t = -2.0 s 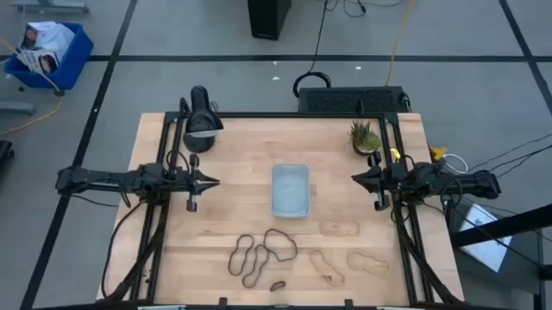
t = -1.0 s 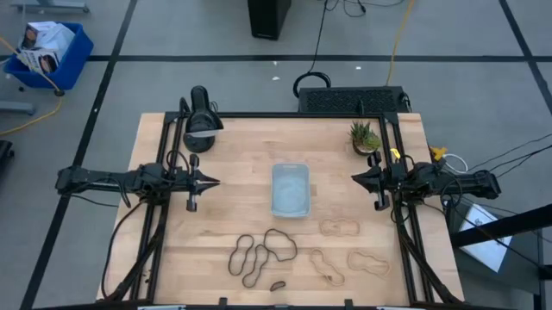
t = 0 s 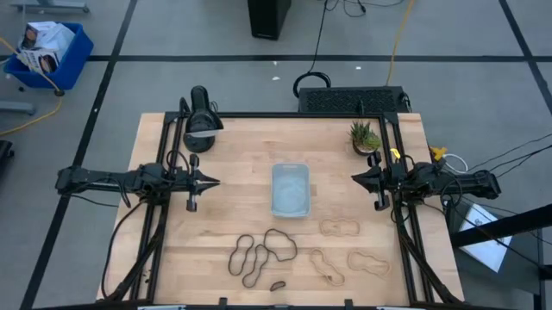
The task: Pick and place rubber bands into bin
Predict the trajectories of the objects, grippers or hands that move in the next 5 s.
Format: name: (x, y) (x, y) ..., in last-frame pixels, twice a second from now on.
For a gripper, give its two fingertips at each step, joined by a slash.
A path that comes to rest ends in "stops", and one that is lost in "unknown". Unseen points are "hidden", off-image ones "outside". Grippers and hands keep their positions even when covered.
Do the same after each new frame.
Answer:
black rubber band: (241, 255) (241, 255) (241, 255) (241, 255) (241, 255) (241, 255) (241, 255) (241, 255) (241, 255) (241, 255) (246, 242)
robot's left gripper: (220, 181)/(220, 184) (220, 181)/(220, 184) (220, 181)/(220, 184) (220, 181)/(220, 184) (220, 181)/(220, 183) (219, 179)/(219, 181) (225, 196)/(225, 197) (241, 222)/(241, 223) (245, 235)/(245, 244) (245, 231)/(245, 242) (246, 236)/(246, 237)

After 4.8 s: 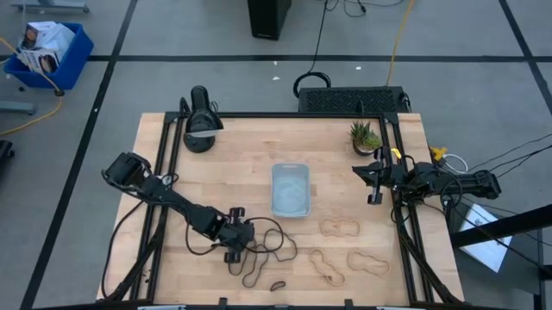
black rubber band: (241, 255) (254, 222) (277, 193) (287, 193) stops
robot's left gripper: (245, 238)/(245, 238) (257, 213)/(257, 214) (282, 176)/(282, 176) (293, 181)/(293, 182) (293, 172)/(293, 184) (274, 203)/(272, 210) (251, 207)/(251, 207) (255, 220)/(255, 220) (251, 214)/(251, 214) (260, 219)/(260, 219) (268, 221)/(269, 229)

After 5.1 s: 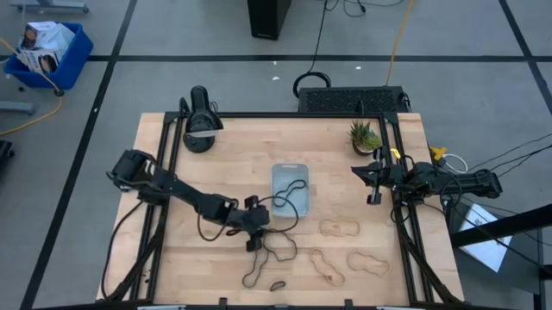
black rubber band: (280, 245) (280, 245) (280, 245) (265, 225) (257, 201) (277, 194) (288, 194) stops
robot's left gripper: (269, 222)/(270, 232) (271, 224)/(271, 238) (270, 231)/(270, 232) (260, 217)/(260, 217) (250, 197)/(250, 197) (276, 179)/(276, 179) (292, 180)/(292, 181) (293, 179)/(293, 187) (280, 184)/(282, 196) (263, 214)/(263, 215) (253, 199)/(253, 199)

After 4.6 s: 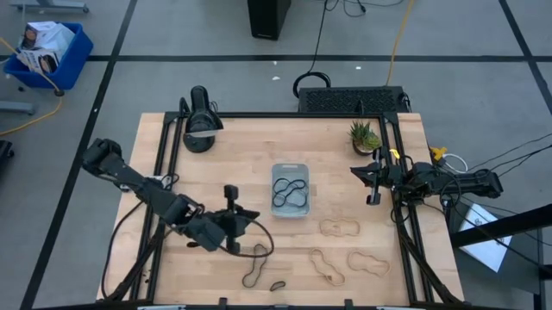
tan rubber band: (340, 227) (340, 227) (340, 227) (340, 227) (340, 227) (340, 227) (338, 226) (333, 223) (329, 220) (319, 213) (298, 203)
robot's left gripper: (259, 212)/(259, 212) (252, 189)/(252, 189) (222, 179)/(222, 179) stops
robot's right gripper: (351, 170)/(351, 170) (351, 170)/(351, 170) (350, 170)/(351, 170) (350, 173)/(350, 172) (340, 187)/(340, 181) (330, 210)/(329, 198) (333, 224)/(333, 213) (334, 223)/(334, 217) (328, 216)/(327, 216) (314, 203)/(314, 203) (293, 190)/(293, 190)

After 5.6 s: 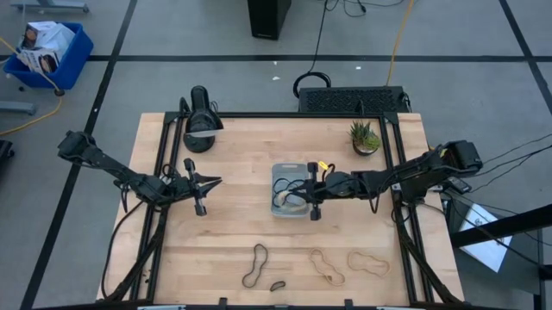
tan rubber band: (327, 268) (327, 268) (327, 268) (327, 268) (327, 268) (327, 268) (327, 267) (326, 267) (326, 266) (325, 231) (335, 218)
robot's right gripper: (288, 190)/(288, 189) (290, 186)/(291, 174) (322, 196)/(322, 195) (334, 199)/(334, 198) (333, 209)/(333, 209) (329, 229)/(329, 227) (319, 253)/(315, 242) (312, 258)/(310, 248) (312, 250)/(312, 249) (317, 217)/(317, 217) (334, 201)/(334, 201)

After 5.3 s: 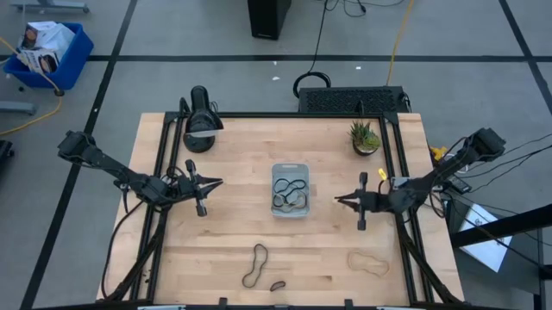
tan rubber band: (341, 211) (328, 202) (298, 195) (293, 194) (293, 195) (290, 191) stops
robot's left gripper: (222, 180)/(223, 182) (222, 180)/(223, 182) (222, 180)/(223, 182) (222, 180)/(223, 182) (222, 180)/(223, 182) (222, 180)/(223, 182) (223, 181)/(223, 183) (223, 181)/(223, 183) (224, 183)/(224, 185) (235, 208)/(235, 210) (261, 233)/(261, 239)
robot's right gripper: (335, 198)/(335, 198) (325, 186)/(325, 186) (294, 178)/(294, 178) (288, 178)/(289, 176) (288, 183)/(290, 171) (294, 179)/(296, 167) (293, 180)/(293, 179) (332, 170)/(332, 170) (336, 174)/(336, 174) stops

